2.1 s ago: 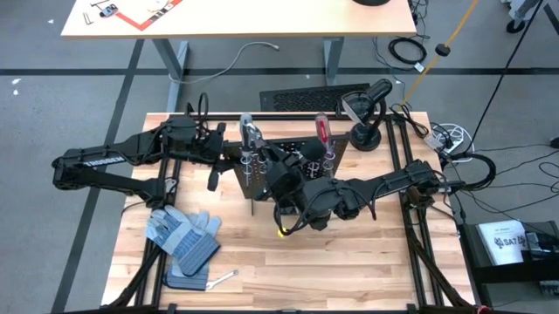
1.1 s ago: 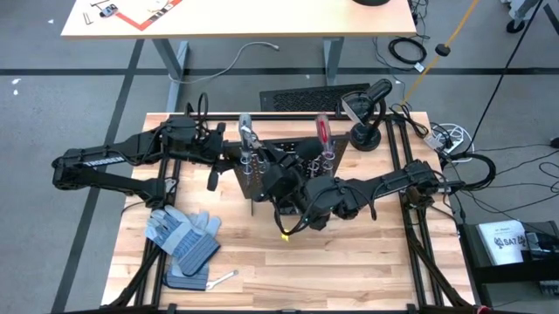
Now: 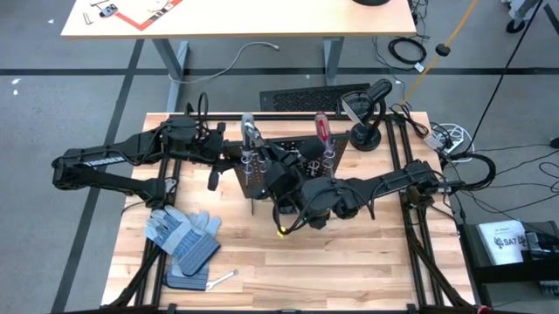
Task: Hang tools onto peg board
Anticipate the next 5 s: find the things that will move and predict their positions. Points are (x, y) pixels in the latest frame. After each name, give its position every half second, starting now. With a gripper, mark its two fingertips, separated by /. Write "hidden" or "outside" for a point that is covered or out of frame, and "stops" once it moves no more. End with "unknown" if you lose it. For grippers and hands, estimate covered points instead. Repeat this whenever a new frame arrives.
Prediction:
robot's left gripper: (250, 162)/(250, 166) (251, 162)/(250, 170) (250, 158)/(247, 172) (245, 152)/(243, 167) (244, 148)/(242, 164) (245, 144)/(244, 160) (251, 142)/(250, 157) (253, 149)/(252, 153) (258, 151)/(257, 155) stops

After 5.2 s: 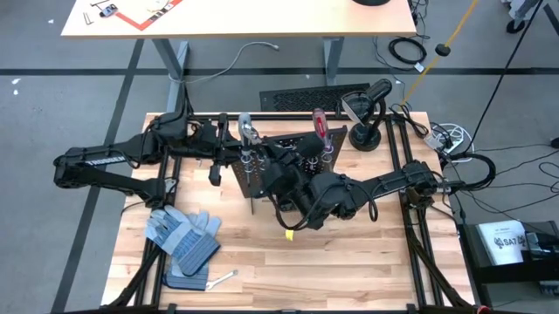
black-handled pliers: (261, 147) (274, 131) (270, 139) (268, 143) (269, 146) (273, 170) (276, 197) (280, 222) (284, 247) (285, 252) (285, 252)
robot's left gripper: (258, 153)/(258, 157) (258, 153)/(258, 157) (259, 156)/(258, 160) (259, 151)/(257, 165) (248, 145)/(246, 159) (229, 139)/(227, 154) (202, 138)/(199, 154) (206, 150)/(204, 165) (220, 159)/(218, 173) stops
robot's right gripper: (264, 137)/(265, 136) (274, 126)/(276, 125) (270, 133)/(272, 131) (270, 136)/(272, 134) (271, 139)/(273, 137) (272, 152)/(273, 151) (285, 206)/(286, 205) (295, 238)/(295, 236) (290, 245)/(290, 244) (287, 255)/(287, 254) (284, 253)/(284, 245)

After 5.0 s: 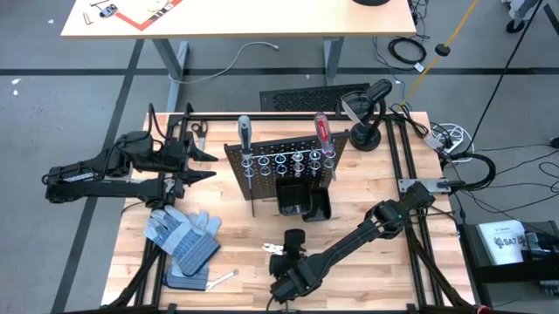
robot's left gripper: (219, 160)/(218, 173) (219, 160)/(218, 173) (221, 160)/(219, 174) (221, 160)/(219, 173) (217, 193)/(213, 204) (213, 237)/(209, 243) (221, 243)/(218, 248) (223, 241)/(219, 246) (220, 250)/(217, 256) (221, 266)/(217, 272) (231, 267)/(226, 278)
robot's right gripper: (284, 253)/(284, 245) (273, 251)/(274, 242) (266, 262)/(267, 252) (246, 273)/(244, 263) (245, 273)/(243, 263) (245, 271)/(242, 261) (241, 277)/(237, 268) (234, 275)/(231, 265) (236, 277)/(232, 268) (243, 272)/(239, 262) (252, 266)/(248, 255)

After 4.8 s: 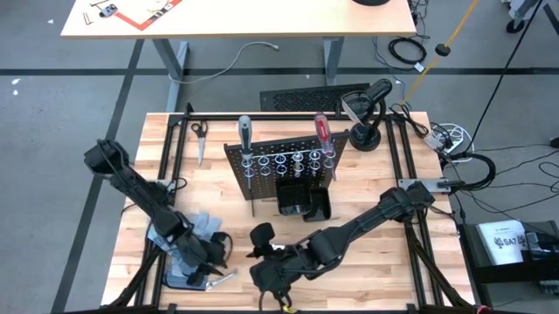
silver wrench: (222, 280) (222, 280) (222, 280) (230, 276) (238, 272) (238, 272) (240, 271) (252, 263) (252, 264) (250, 259) (248, 254)
robot's left gripper: (227, 268)/(223, 276) (233, 263)/(228, 276) (235, 266)/(230, 279) (240, 258)/(237, 271) (255, 236)/(256, 250) (237, 253)/(234, 267) (238, 256)/(236, 270) (247, 234)/(248, 248) (244, 251)/(242, 265) (248, 238)/(248, 251) (241, 226)/(243, 239)

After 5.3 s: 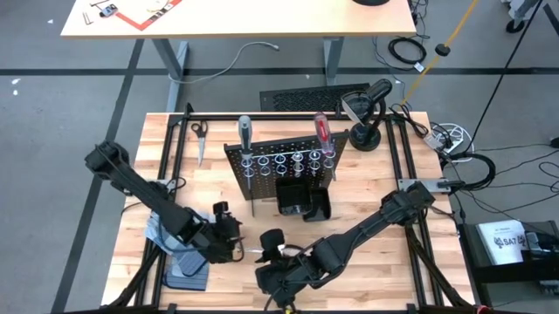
robot's left gripper: (242, 223)/(243, 237) (237, 206)/(239, 221) (234, 205)/(236, 219) stops
robot's right gripper: (258, 272)/(256, 260) (251, 262)/(250, 252) (253, 256)/(252, 246) (256, 252)/(255, 246) (256, 250)/(256, 250) (251, 249)/(251, 249) (253, 252)/(253, 250) (257, 255)/(256, 246) (260, 252)/(260, 252) (257, 249)/(257, 249) (255, 249)/(255, 249)

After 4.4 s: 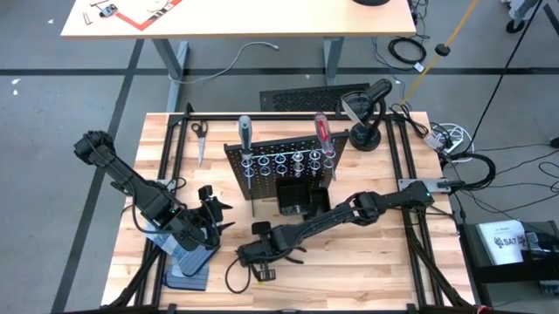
robot's left gripper: (233, 207)/(235, 222) (232, 207)/(234, 222) (227, 226)/(226, 240) (231, 235)/(228, 249) (236, 235)/(234, 248) (236, 239)/(234, 252) (238, 239)/(236, 252) (238, 239)/(236, 252) (240, 236)/(239, 243) (241, 239)/(241, 241) (239, 244)/(239, 244)
robot's right gripper: (258, 251)/(258, 251) (256, 249)/(256, 249) (254, 249)/(254, 249) (246, 252)/(246, 250) (245, 250)/(245, 241) (246, 249)/(246, 241) (246, 249)/(246, 241) (246, 249)/(246, 241) (246, 249)/(246, 241) (251, 252)/(251, 244) (258, 246)/(259, 238)

